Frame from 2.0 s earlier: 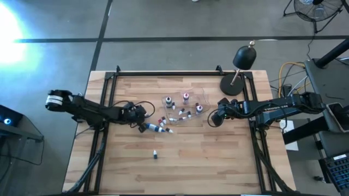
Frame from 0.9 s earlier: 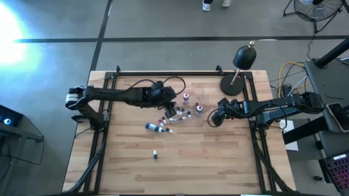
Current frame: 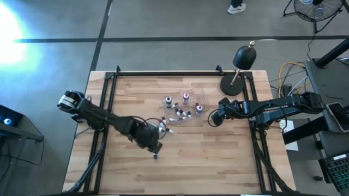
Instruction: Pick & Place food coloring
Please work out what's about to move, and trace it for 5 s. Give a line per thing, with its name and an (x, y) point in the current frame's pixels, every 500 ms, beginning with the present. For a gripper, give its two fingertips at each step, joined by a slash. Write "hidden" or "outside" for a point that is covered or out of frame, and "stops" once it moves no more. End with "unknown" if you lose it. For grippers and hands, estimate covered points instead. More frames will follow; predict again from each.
small green food coloring bottle: (155, 155) hidden hidden hidden (146, 166) (147, 164) hidden hidden hidden hidden (157, 118)
robot's left gripper: (151, 147)/(155, 149) (154, 153)/(159, 154) (154, 154)/(159, 154) (154, 153)/(157, 154) (153, 150)/(153, 150) (147, 160)/(150, 160) (148, 162)/(152, 161) (149, 164)/(153, 163) (149, 164)/(153, 163) (153, 153)/(154, 153) (168, 101)/(169, 101)

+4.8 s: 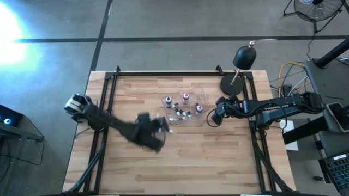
small green food coloring bottle: (157, 118) hidden (182, 112) stops
large blue food coloring bottle: (155, 128) (155, 128) (155, 128) hidden hidden hidden hidden (166, 101) (168, 104) (168, 107) (167, 109)
robot's left gripper: (159, 119)/(161, 119) (173, 94)/(176, 95) (162, 117)/(165, 121) (161, 126)/(161, 132) (162, 127)/(161, 133) (161, 129)/(160, 134) (160, 126)/(160, 129) (165, 94)/(168, 97) (168, 97)/(171, 98) (170, 100)/(172, 102) (168, 100)/(171, 101)

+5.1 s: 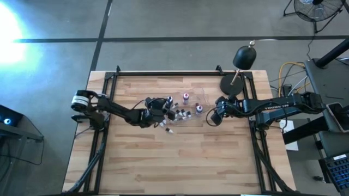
small red food coloring bottle: (161, 122) (161, 122) (161, 122) (161, 122) (161, 122) hidden hidden (162, 122) (161, 118) (170, 100) (185, 117)
robot's left gripper: (168, 100)/(171, 101) (167, 101)/(171, 103) (165, 97)/(169, 100) (154, 113)/(157, 116) (160, 121)/(160, 126) (162, 119)/(162, 124) (162, 124)/(162, 129) (159, 124)/(160, 127) (160, 122)/(161, 124) (167, 101)/(168, 103) (164, 99)/(167, 105)

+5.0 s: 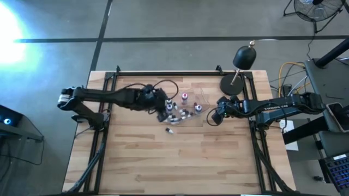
small black food coloring bottle: (169, 131) (169, 131) hidden hidden hidden (155, 125) hidden hidden hidden hidden hidden
robot's left gripper: (164, 99)/(167, 105) (169, 130)/(168, 136) (172, 129)/(171, 135) (171, 131)/(170, 136) (167, 132)/(168, 138) (143, 118)/(148, 119) (154, 119)/(159, 118) (159, 120)/(164, 120) (158, 119)/(162, 122) (164, 125)/(168, 128) (167, 122)/(167, 127)

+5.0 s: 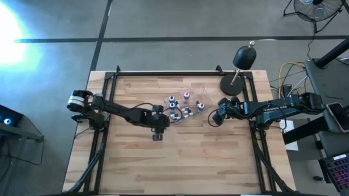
small black food coloring bottle: hidden hidden hidden hidden hidden (188, 100) (192, 106) stops
robot's left gripper: (167, 122)/(167, 127) (169, 125)/(168, 131) (167, 126)/(166, 131) (166, 128)/(165, 129) (174, 114)/(175, 116) (186, 94)/(187, 97) (168, 97)/(170, 102) (157, 103)/(160, 107) (159, 112)/(160, 117) (167, 116)/(166, 120) (166, 118)/(166, 122)

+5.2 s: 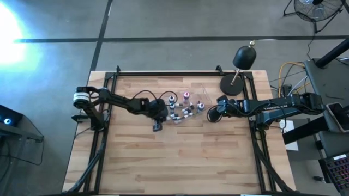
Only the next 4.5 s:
small purple food coloring bottle: hidden hidden (174, 95) (184, 109) stops
robot's left gripper: (166, 119)/(166, 121) (158, 112)/(159, 114) (175, 94)/(176, 96) (169, 86)/(173, 90) (150, 78)/(154, 82) (146, 88)/(147, 92) (136, 93)/(137, 97) (136, 96)/(135, 99) (140, 103)/(140, 106) (139, 106)/(139, 109)
robot's right gripper: (211, 111)/(216, 108) (211, 111)/(216, 108) (211, 111)/(216, 108) (211, 111)/(216, 108) (209, 109)/(213, 106) (212, 108)/(215, 105) (223, 107)/(224, 104) (225, 106)/(224, 102) (220, 109)/(220, 106) (222, 114)/(220, 110)

